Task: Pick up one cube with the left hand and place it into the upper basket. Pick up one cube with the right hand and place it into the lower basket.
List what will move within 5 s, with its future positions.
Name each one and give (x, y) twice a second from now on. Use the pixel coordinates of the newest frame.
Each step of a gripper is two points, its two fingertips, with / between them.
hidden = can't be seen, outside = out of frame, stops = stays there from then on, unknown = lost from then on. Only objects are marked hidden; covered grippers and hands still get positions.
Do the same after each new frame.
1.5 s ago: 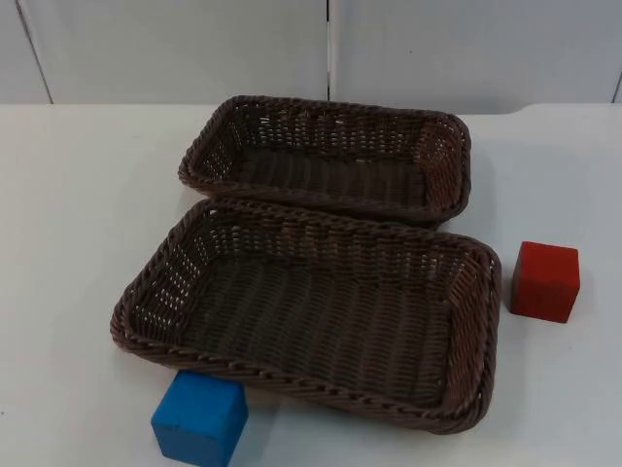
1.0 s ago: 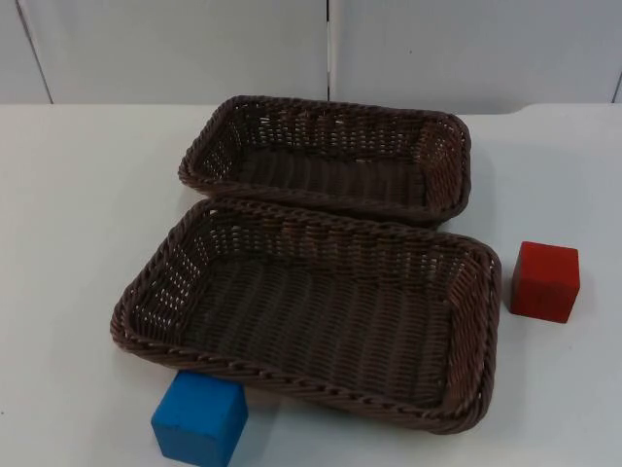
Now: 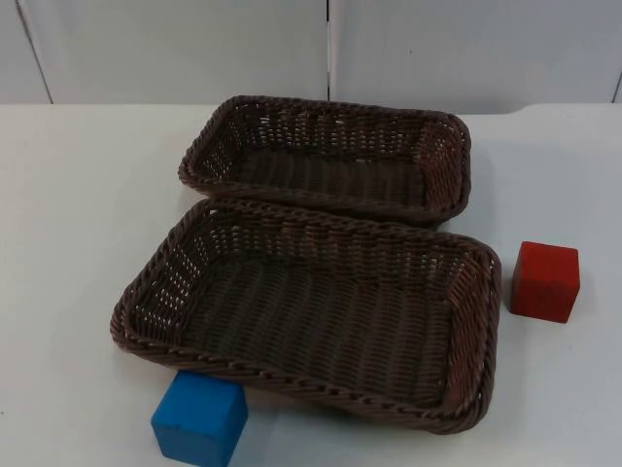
robot's left gripper: outside outside outside outside/(51, 382) (37, 322)/(162, 369) (87, 315)/(211, 353) (60, 379)/(179, 411) (67, 395)/(181, 431) (94, 401)/(204, 433) (127, 394)/(233, 430) (150, 405)/(252, 440)

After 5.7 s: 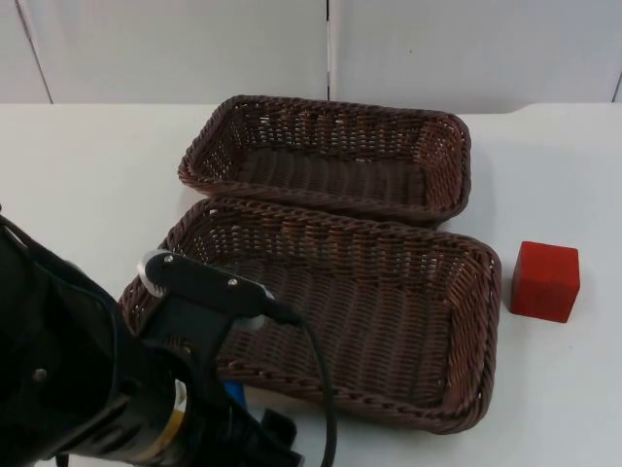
blue cube: (199, 417) (210, 427) (209, 433) (227, 391) (261, 293) (254, 216) (208, 111) (167, 33) (162, 2) (257, 10) (294, 31)
robot's left gripper: (179, 417)/(266, 454) (200, 419)/(254, 441) (202, 447)/(259, 465) (212, 425)/(272, 439) (236, 307)/(300, 311) (202, 193)/(268, 188) (153, 123)/(222, 133) outside outside outside (283, 37)/(321, 37)

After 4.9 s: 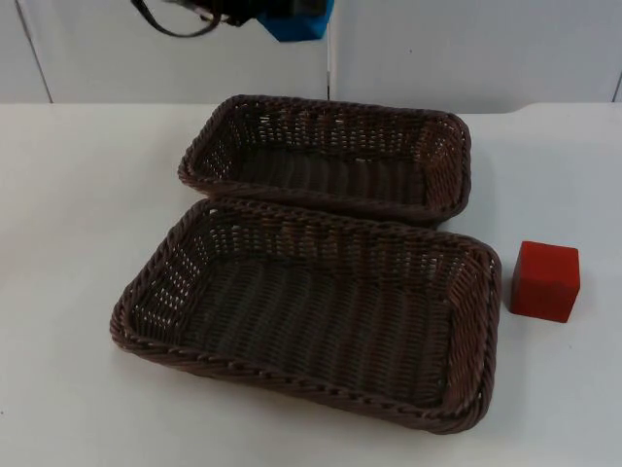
blue cube: (294, 10) (293, 116) (299, 150) (308, 166) stops
robot's left gripper: (281, 14)/(320, 12) (274, 124)/(309, 129) (274, 153)/(308, 158) (273, 153)/(321, 160) (285, 2)/(345, 5) outside outside outside outside outside outside

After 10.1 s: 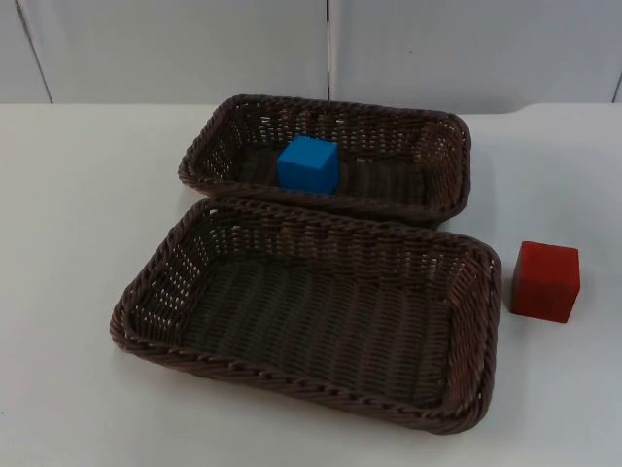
red cube: (545, 281) (545, 281) (545, 281) (554, 249) (565, 210) (575, 168) (534, 150) (412, 168) (336, 158) (302, 190) (296, 258)
robot's right gripper: outside (539, 179)/outside (517, 224)/(604, 239) (508, 262)/(591, 276) (524, 241)/(571, 251) (558, 121)/(609, 129) (509, 130)/(555, 123) (360, 156)/(400, 130) (297, 143)/(333, 105) (258, 171)/(298, 141) (264, 269)/(299, 239)

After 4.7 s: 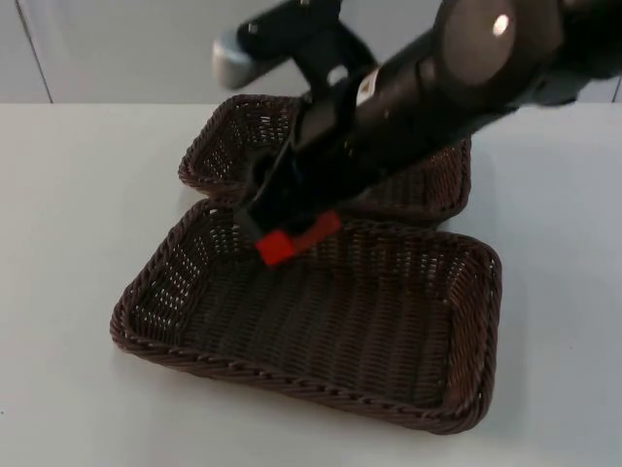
red cube: (291, 218) (299, 285) (289, 279) stops
robot's right gripper: (256, 204)/(294, 175) (266, 282)/(301, 253) (249, 281)/(313, 229) (243, 34)/outside outside outside outside outside outside outside outside

